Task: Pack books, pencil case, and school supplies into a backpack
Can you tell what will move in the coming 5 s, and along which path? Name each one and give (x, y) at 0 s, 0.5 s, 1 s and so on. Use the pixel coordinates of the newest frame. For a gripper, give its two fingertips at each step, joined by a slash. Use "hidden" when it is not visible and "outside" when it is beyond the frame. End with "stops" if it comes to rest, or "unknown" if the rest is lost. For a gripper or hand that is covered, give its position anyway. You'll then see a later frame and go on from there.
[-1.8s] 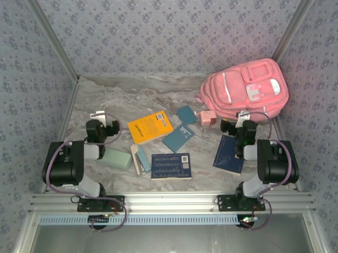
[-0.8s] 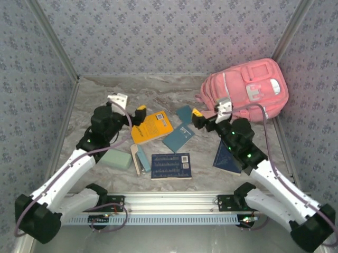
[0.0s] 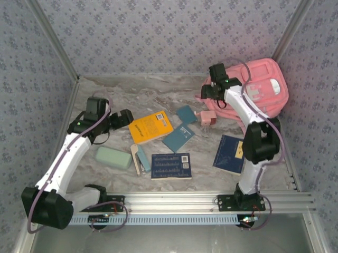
pink backpack: (245, 90) (245, 90) (236, 88) (227, 86) (215, 86) (187, 99) (166, 111) (175, 119) stops
pink cube pencil sharpener: (208, 118) (208, 118) (208, 118) (208, 118) (208, 118) hidden hidden (209, 117) (213, 117) stops
robot's left gripper: (115, 123)/(132, 116) (112, 122)/(129, 115) (112, 122)/(129, 115) (112, 122)/(128, 115) (111, 121)/(128, 115) (99, 123)/(116, 114) (96, 121)/(114, 113) (119, 123)/(132, 120) (125, 124)/(136, 121) (137, 118)/(150, 118) (159, 118)/(171, 120)
robot's right gripper: (207, 93)/(222, 94) (206, 89)/(218, 89) (208, 94)/(212, 94) (211, 81)/(211, 81) (177, 72)/(177, 71) (148, 95)/(148, 95) (164, 134)/(164, 134) (188, 141)/(188, 141) (186, 145)/(186, 144) (168, 134)/(176, 125) (205, 124)/(215, 124)

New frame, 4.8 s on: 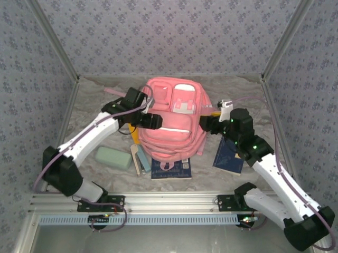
pink backpack: (173, 119) (173, 119) (173, 119) (173, 119) (170, 118) (168, 121) (165, 121) (163, 121) (163, 121) (162, 123) (161, 125)
robot's left gripper: (149, 122)/(162, 123) (168, 124)/(178, 128) (174, 125)/(181, 130) (179, 133)/(179, 133) (174, 122)/(174, 122) (171, 117)/(171, 117) (168, 115)/(168, 115) (162, 107)/(162, 107) (164, 113)/(170, 118) (169, 131)/(174, 135) (171, 133)/(171, 133)
robot's right gripper: (200, 116)/(211, 114) (204, 128)/(213, 129) (203, 130)/(214, 131) (204, 133)/(214, 134) (207, 134)/(214, 136) (204, 131)/(206, 132) (199, 129)/(207, 129) (196, 133)/(203, 126) (199, 139)/(204, 131) (200, 132)/(207, 123) (199, 133)/(206, 124)

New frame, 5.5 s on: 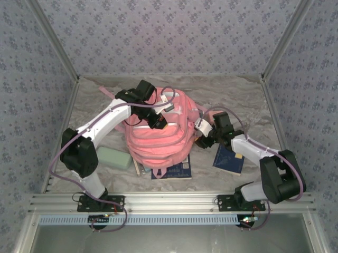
pink backpack: (160, 127) (160, 127) (160, 127) (161, 125) (163, 123) (165, 120) (165, 118) (163, 117) (162, 116) stops
robot's left gripper: (168, 126)/(168, 126) (168, 126)/(168, 126) (168, 123)/(168, 123) (168, 120)/(168, 120) (170, 118)/(170, 118) (175, 115)/(175, 115) (165, 107)/(172, 108) (152, 133)/(160, 134) (153, 143)/(161, 144) (153, 145)/(160, 146) (151, 150)/(159, 152)
robot's right gripper: (196, 139)/(202, 130) (193, 140)/(197, 132) (195, 137)/(195, 136) (188, 144)/(188, 143) (178, 149)/(178, 149) (178, 146)/(178, 146) (176, 150)/(176, 150) (165, 147)/(165, 147) (161, 147)/(161, 147) (159, 145)/(163, 147) (176, 136)/(185, 137)

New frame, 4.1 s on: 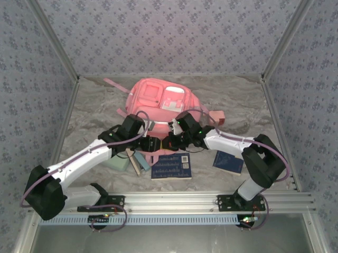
pink backpack: (162, 116) (161, 116) (161, 115) (161, 115) (161, 116) (161, 118) (165, 114) (167, 112) stops
pink cube pencil sharpener: (216, 118) (216, 118) (216, 118) hidden hidden hidden (218, 121) (219, 121) (220, 122) stops
robot's left gripper: (154, 144)/(162, 145) (152, 145)/(160, 146) (149, 150)/(157, 151) (145, 148)/(153, 149) (142, 152)/(149, 152) (142, 154)/(148, 154) (141, 148)/(149, 148) (140, 148)/(150, 148) (142, 140)/(152, 141) (145, 139)/(150, 139) (144, 137)/(144, 137)
robot's right gripper: (161, 147)/(161, 147) (160, 143)/(164, 145) (180, 133)/(189, 135) (170, 119)/(179, 119) (159, 128)/(166, 124) (158, 131)/(159, 131) (160, 119)/(160, 119) (159, 112)/(159, 112) stops

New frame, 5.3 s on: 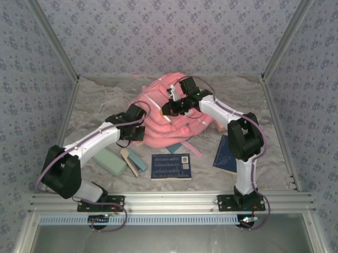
pink backpack: (171, 111) (173, 113) (178, 113) (186, 113) stops
pink cube pencil sharpener: (223, 124) (224, 124) (228, 123) (231, 123) stops
robot's left gripper: (139, 135)/(139, 135) (137, 134)/(137, 134) (152, 136)/(152, 136) (173, 138)/(173, 138) (180, 139)/(180, 139) (181, 138)/(181, 138) (177, 139)/(178, 139) (184, 146)/(193, 149) (186, 145)/(196, 148) (189, 145)/(189, 145) (182, 147)/(182, 147)
robot's right gripper: (161, 113)/(161, 113) (165, 116)/(172, 115) (185, 131)/(191, 133) (188, 135)/(193, 143) (187, 131)/(191, 138) (194, 129)/(195, 129) (202, 126)/(202, 126) (201, 126)/(202, 126) (201, 126)/(201, 126) (201, 127)/(201, 127) (202, 129)/(202, 129)

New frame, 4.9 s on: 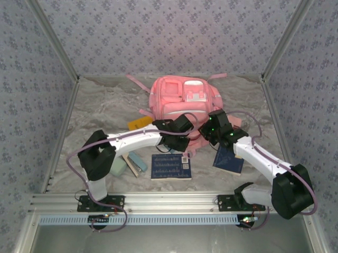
pink backpack: (185, 111) (185, 111) (186, 111) (187, 112) (189, 115) (189, 116) (188, 114) (189, 113) (188, 112) (175, 105) (156, 100)
robot's left gripper: (185, 147)/(185, 147) (171, 144)/(171, 144) (159, 135)/(159, 135) (159, 132)/(159, 132) (175, 142)/(175, 142) (177, 143)/(177, 143) (173, 140)/(173, 140) (162, 127)/(162, 127) (151, 120)/(159, 120) (131, 121)/(142, 122) (126, 124)/(137, 123)
robot's right gripper: (202, 129)/(202, 129) (204, 128)/(204, 128) (204, 124)/(205, 124) (203, 118)/(210, 123) (196, 128)/(202, 136) (193, 137)/(197, 144) (197, 133)/(197, 133) (198, 132)/(198, 132) (195, 124)/(195, 124) (170, 86)/(170, 86) (150, 96)/(151, 96)

